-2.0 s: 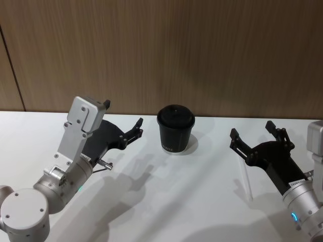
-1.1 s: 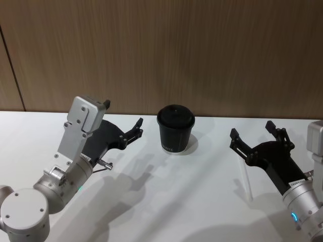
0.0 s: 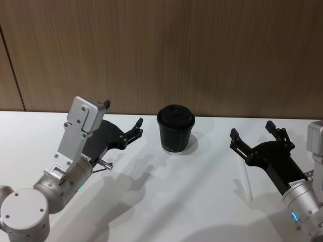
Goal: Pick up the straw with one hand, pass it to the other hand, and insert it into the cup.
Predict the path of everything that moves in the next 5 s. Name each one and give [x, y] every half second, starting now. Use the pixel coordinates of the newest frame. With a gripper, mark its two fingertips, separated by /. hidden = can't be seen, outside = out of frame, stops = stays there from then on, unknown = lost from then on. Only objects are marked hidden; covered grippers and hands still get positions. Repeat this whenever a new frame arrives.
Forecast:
robot's right gripper: [233, 131]/[268, 123] [236, 133]/[270, 125] [241, 153]/[275, 144] [235, 166]/[268, 155] [234, 170]/[265, 160] [233, 176]/[264, 167] [234, 182]/[264, 174] [235, 188]/[265, 180] [233, 190]/[262, 183] [234, 189]/[257, 183] [241, 188]/[250, 186]

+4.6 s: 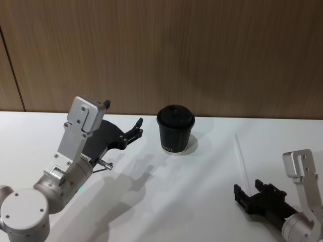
white straw: [243, 166] [238, 166] [234, 166] [234, 164] [239, 152] [242, 135] [233, 123] [218, 114] [206, 111] [200, 111] [197, 111]
robot's right gripper: [236, 189]/[256, 184] [243, 188]/[249, 186] [246, 188]/[247, 188] [247, 187]/[248, 187] [260, 175]/[261, 175] [266, 160]/[267, 159] [263, 147]/[264, 146] [254, 137]/[255, 135] [245, 132]/[246, 131] [239, 133]/[240, 131] [238, 133]/[239, 132]

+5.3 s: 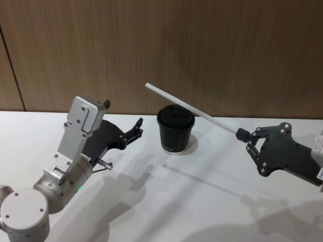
robot's left gripper: [108, 101]/[140, 120] [108, 101]/[140, 119] [114, 104]/[145, 122] [127, 110]/[155, 127] [134, 116]/[159, 128] [140, 114]/[160, 121] [151, 110]/[167, 113] [160, 105]/[176, 107] [164, 101]/[179, 101] [167, 96]/[182, 96] [170, 94]/[183, 93]

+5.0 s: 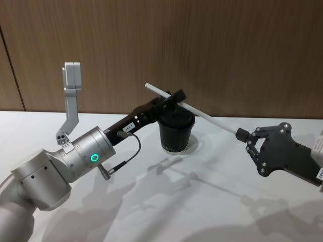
white straw: [196, 111] [196, 113] [195, 114] [195, 115] [195, 115] [192, 117] [191, 117] [189, 117] [182, 109] [170, 83] [160, 64]
robot's left gripper: [170, 94]/[183, 93] [174, 94]/[179, 93] [174, 94]/[176, 94] [174, 94]/[175, 94] [174, 95]/[175, 94] [174, 94]/[175, 94] [174, 94]/[175, 94] [176, 93]/[176, 93] [175, 85]/[175, 85] [168, 57]/[169, 58] [162, 39]/[163, 40]
robot's right gripper: [237, 133]/[238, 132] [237, 133]/[238, 132] [237, 133]/[238, 132] [237, 133]/[238, 132] [237, 133]/[238, 132] [235, 134]/[238, 130] [229, 141]/[240, 121] [225, 150]/[245, 113] stops

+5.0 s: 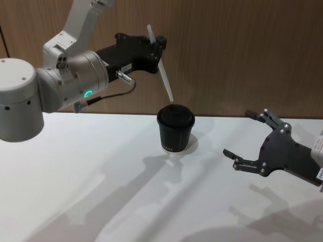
white straw: [160, 64] [160, 64] [160, 66] [162, 69] [165, 71] [168, 73] [170, 75] [172, 77] [173, 83] [173, 92] [174, 100]
robot's left gripper: [162, 39]/[163, 40] [163, 42]/[164, 43] [162, 43]/[163, 44] [164, 47]/[165, 48] [167, 50]/[168, 50] [170, 52]/[172, 52] [173, 53]/[174, 54] [176, 56]/[177, 56] [175, 58]/[176, 59] [174, 62]/[175, 63] [171, 61]/[181, 67]

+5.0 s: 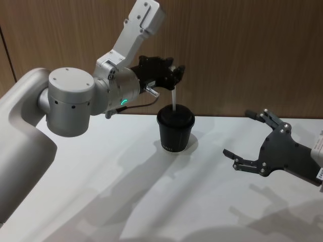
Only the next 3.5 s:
robot's left gripper: [171, 61]/[181, 67] [165, 57]/[188, 71] [157, 61]/[185, 77] [152, 65]/[181, 79] [156, 67]/[184, 81] [155, 68]/[184, 82] stops
robot's right gripper: [225, 150]/[246, 113] [225, 150]/[246, 113] [226, 133]/[250, 96] [231, 104]/[260, 72] [236, 80]/[268, 56] [236, 70]/[265, 58] [231, 72]/[257, 64] [229, 73]/[254, 67]

